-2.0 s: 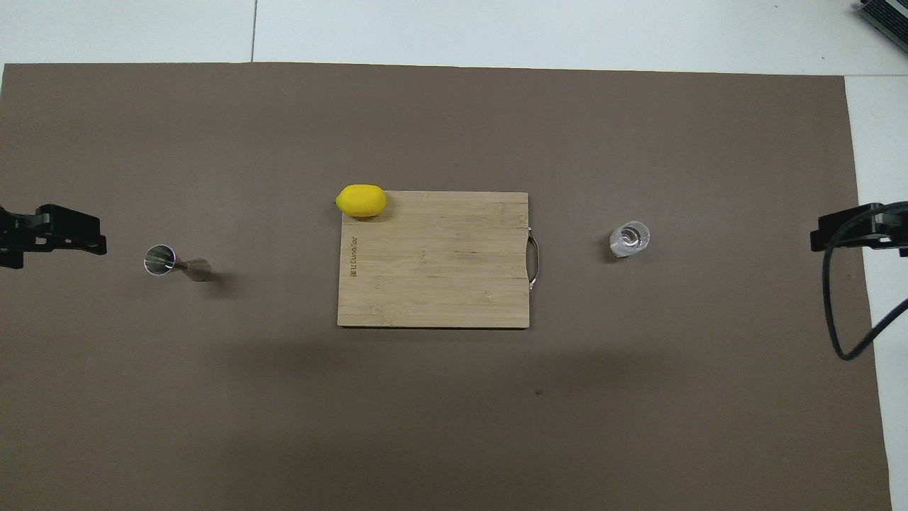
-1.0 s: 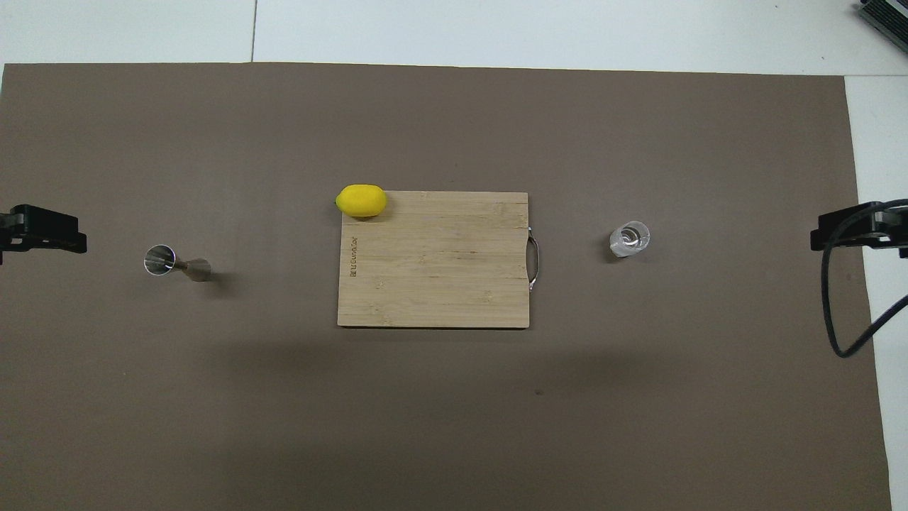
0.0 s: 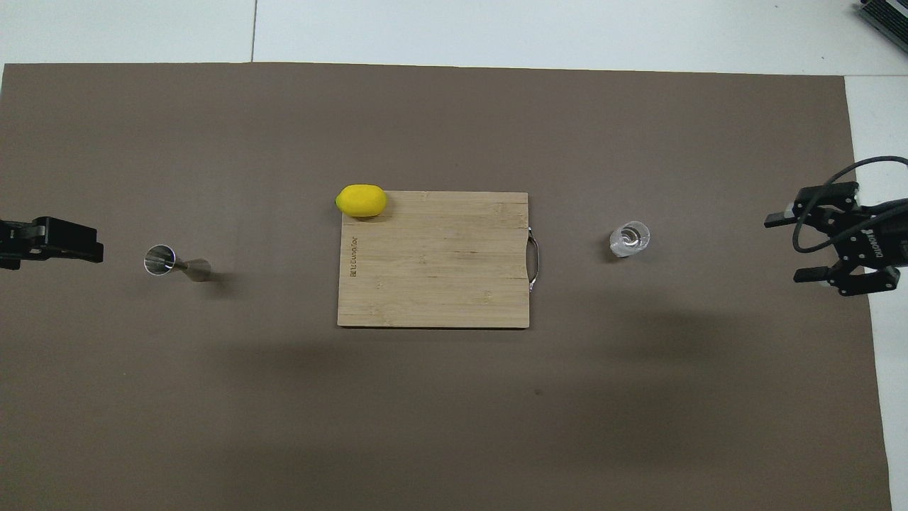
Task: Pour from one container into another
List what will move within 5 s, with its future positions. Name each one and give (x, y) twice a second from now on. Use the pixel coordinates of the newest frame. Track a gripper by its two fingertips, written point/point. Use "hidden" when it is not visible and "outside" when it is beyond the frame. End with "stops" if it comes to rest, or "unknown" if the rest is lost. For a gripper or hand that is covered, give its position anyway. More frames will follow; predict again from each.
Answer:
clear shot glass: (630, 238) (630, 238) (630, 238) (630, 238) (630, 238) (630, 238) (630, 238) (629, 238) (629, 229) (634, 198) (633, 181)
robot's left gripper: (94, 252)/(15, 259) (95, 248)/(25, 243) (52, 247)/(0, 226) (85, 242)/(56, 214) (102, 248)/(81, 215) (100, 268)/(89, 225) (132, 277)/(126, 227) (159, 291)/(158, 240) (156, 280)/(153, 228) (167, 279)/(163, 226) (166, 279)/(162, 226)
robot's right gripper: (800, 272)/(771, 222) (740, 269)/(727, 213) (701, 257)/(700, 204) (669, 255)/(670, 207) (647, 259)/(647, 212) (629, 263)/(629, 217) (627, 262)/(627, 218) (621, 252)/(621, 226) (621, 244)/(621, 218) (629, 207)/(633, 178) (617, 198)/(621, 167)

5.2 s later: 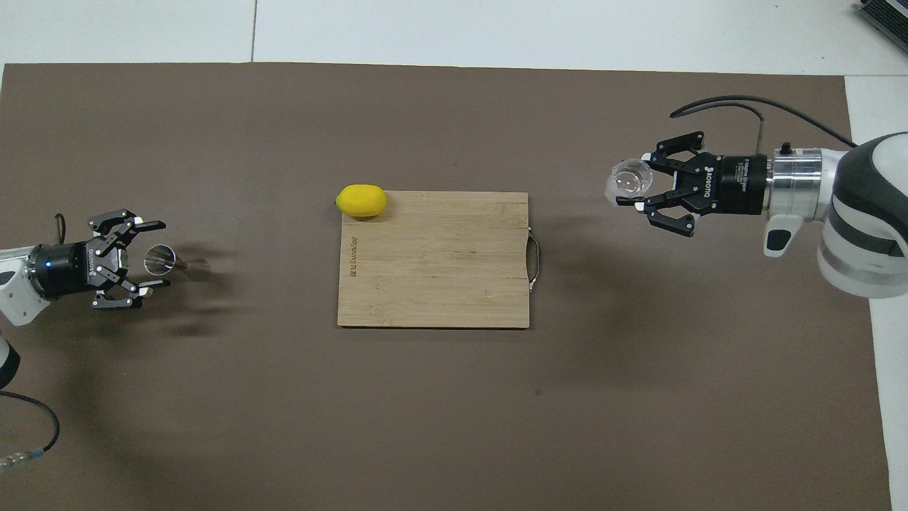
metal jigger: (176, 264) (176, 262) (181, 258) (216, 245) (304, 234) (346, 236) (417, 241) (441, 240) stops
clear shot glass: (629, 180) (583, 211) (570, 220) (585, 217) (595, 207) (600, 200) (597, 199) (586, 199) (566, 205) (539, 221) (522, 228)
robot's left gripper: (164, 279)/(160, 226) (169, 269)/(165, 233) (173, 264)/(170, 235) (227, 243)/(225, 212) (299, 241)/(299, 209) (379, 247)/(375, 215) (437, 243)/(429, 213) (458, 246)/(449, 217) (458, 248)/(449, 219) (458, 256)/(444, 214) (449, 258)/(431, 206)
robot's right gripper: (599, 208)/(601, 177) (573, 230)/(572, 198) (561, 240)/(561, 210) (585, 229)/(587, 200) (586, 225)/(589, 196) (595, 218)/(597, 187) (588, 220)/(589, 188) (578, 215)/(580, 183) (558, 227)/(558, 195) (534, 240)/(532, 207) (521, 249)/(518, 216)

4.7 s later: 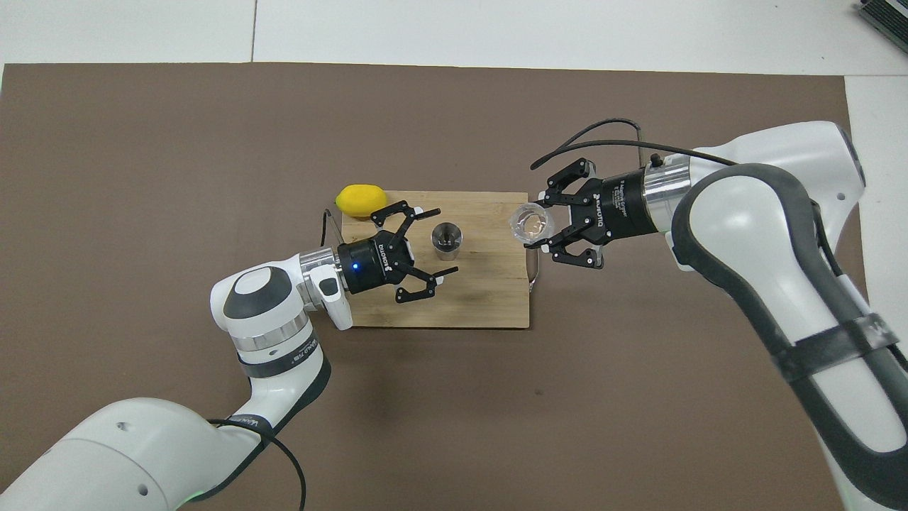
clear shot glass: (532, 224) (515, 231) (509, 229) (501, 230) (492, 232) (483, 234) (477, 236) (475, 238) (470, 233) stops
robot's left gripper: (455, 262)/(439, 210) (437, 257)/(419, 206) (376, 265)/(361, 213) (289, 288)/(279, 233) (190, 314)/(192, 257) (100, 294)/(113, 233) (88, 293)/(100, 229) (74, 311)/(75, 237) (64, 302)/(32, 242) (67, 289)/(10, 255) (63, 279)/outside
robot's right gripper: (528, 243)/(526, 210) (514, 250)/(512, 217) (509, 249)/(507, 217) (498, 239)/(496, 208) (489, 247)/(486, 216) (486, 253)/(483, 222) stops

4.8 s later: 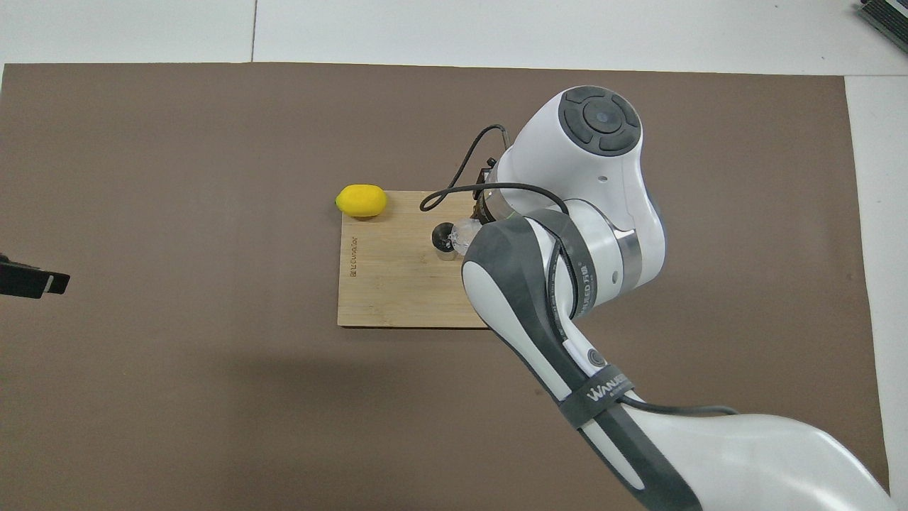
clear shot glass: (467, 236) (464, 238) (461, 240) (462, 240) (460, 241) (460, 241) (459, 241) (457, 241) (465, 225) (488, 191) (526, 181)
robot's left gripper: (58, 279)/outside (54, 278)/outside (77, 256)/outside (82, 234)/(2, 230) (97, 216)/(20, 215) (105, 211)/(29, 213) (107, 220)/(31, 227) (103, 221)/(26, 228) (98, 229)/(19, 236) stops
robot's right gripper: (479, 252)/(476, 222) (474, 255)/(470, 225) (475, 259)/(470, 229) (476, 259)/(472, 229) (475, 261)/(470, 231) (474, 262)/(469, 232) (469, 263)/(465, 233) (469, 260)/(465, 229) (467, 247)/(465, 216) (483, 213)/(484, 181) (530, 201)/(532, 169)

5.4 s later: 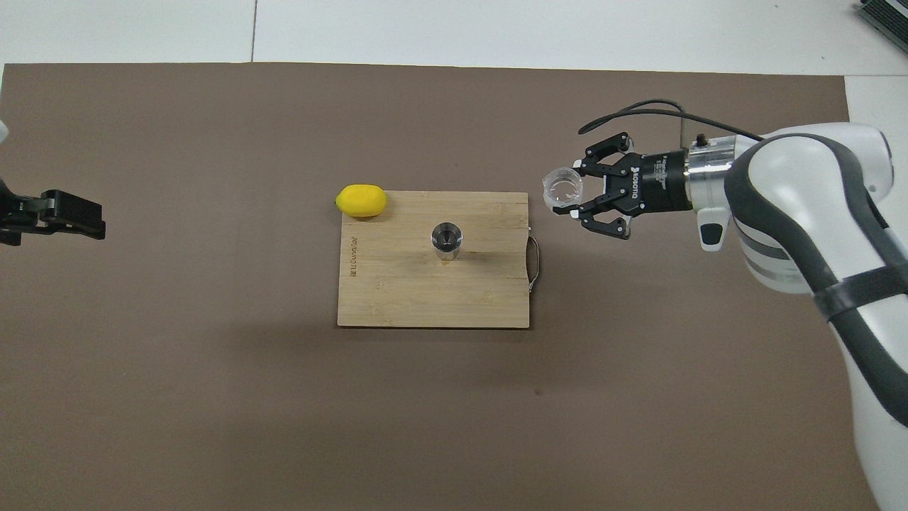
clear shot glass: (563, 189) (607, 215) (634, 250) (641, 253) (645, 254) stops
robot's right gripper: (584, 221)/(587, 190) (607, 248)/(608, 218) (625, 262)/(626, 235) (636, 264)/(639, 237) (635, 265)/(637, 238) (637, 265)/(639, 239) (640, 269)/(641, 243) (642, 278)/(644, 239) (652, 288)/(649, 238) (699, 302)/(683, 249) (756, 294)/(718, 248)

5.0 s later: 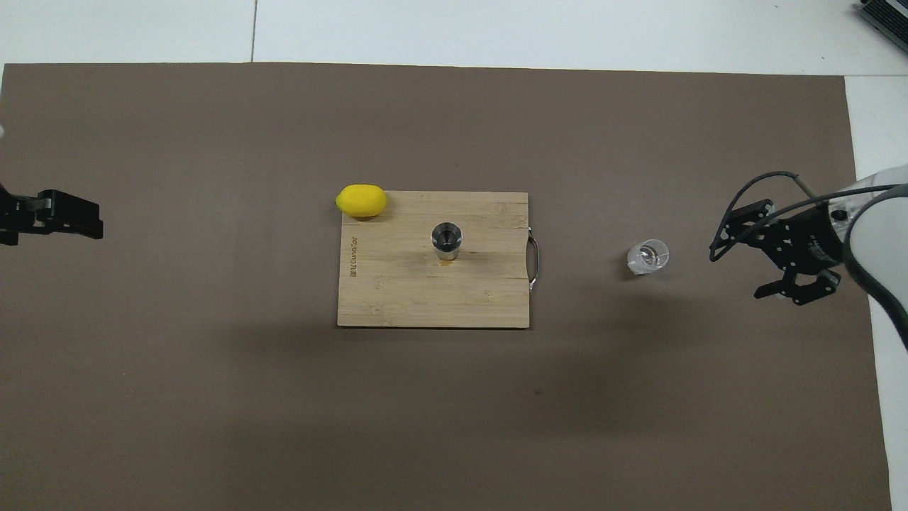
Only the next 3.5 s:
robot's right gripper: (756, 292)/(717, 247) (779, 252)/(724, 220) (840, 243)/(768, 231) (889, 250)/(806, 239) (891, 248)/(809, 242) (890, 248)/(808, 242) (890, 248)/(808, 242) (882, 249)/(801, 244)

